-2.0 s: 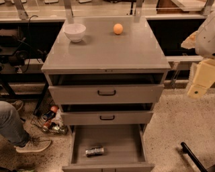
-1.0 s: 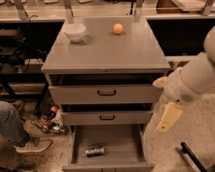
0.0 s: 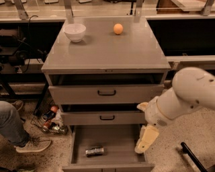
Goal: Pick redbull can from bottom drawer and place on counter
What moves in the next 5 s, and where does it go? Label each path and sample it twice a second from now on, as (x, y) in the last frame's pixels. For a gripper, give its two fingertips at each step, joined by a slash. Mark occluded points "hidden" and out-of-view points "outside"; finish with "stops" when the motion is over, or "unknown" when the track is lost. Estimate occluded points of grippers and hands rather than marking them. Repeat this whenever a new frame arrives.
robot gripper with yellow fingers: (138, 152)/(137, 106) (129, 160)/(131, 122) (118, 161)/(123, 128) (117, 164)/(122, 132) (116, 165)/(122, 133) (110, 164)/(115, 134) (101, 163)/(105, 135) (101, 163)/(104, 136) (99, 162)/(101, 135) (98, 161)/(99, 135) (96, 159)/(97, 136)

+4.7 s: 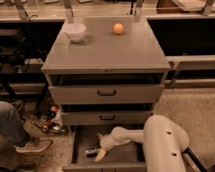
silver Red Bull can: (95, 152) (95, 152) (95, 152) (95, 152) (95, 151) (98, 149) (102, 147) (104, 145) (107, 143) (110, 139) (113, 135)
robot gripper with yellow fingers: (97, 160)/(98, 134) (96, 159)/(96, 136) (95, 158)/(94, 138) (94, 156)/(92, 142) (94, 155)/(93, 145) (97, 154)/(96, 145) (101, 152)/(100, 142) (104, 151)/(102, 140) (106, 149)/(104, 138) (109, 145)/(107, 134) (112, 141)/(110, 130)

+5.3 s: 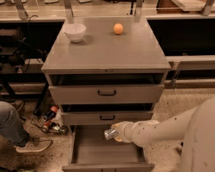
silver Red Bull can: (115, 132) (120, 127) (127, 119) (132, 115) (134, 113) (137, 108) (145, 95) (148, 88) (150, 82) (152, 73) (153, 61)
robot gripper with yellow fingers: (115, 138)/(112, 127) (119, 134)/(116, 122) (126, 126)/(122, 115) (130, 123)/(126, 111) (131, 121)/(128, 109) (135, 117)/(131, 104) (142, 103)/(138, 91) (144, 97)/(141, 85) (147, 91)/(144, 79) (149, 83)/(146, 70) (149, 71)/(147, 57)

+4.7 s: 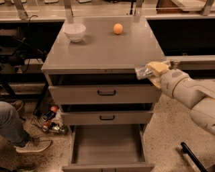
silver Red Bull can: (153, 69) (153, 57) (150, 47) (150, 42) (149, 42) (143, 42) (139, 41) (135, 42) (130, 43) (126, 44) (122, 45)
robot gripper with yellow fingers: (149, 79)/(147, 65) (149, 67)/(147, 53) (147, 57)/(145, 44) (147, 52)/(144, 38) (147, 52)/(143, 39) (142, 51)/(138, 39) (139, 51)/(133, 40) (136, 50)/(129, 41) (133, 51)/(124, 42) (129, 51)/(120, 43) (126, 52)/(116, 44)

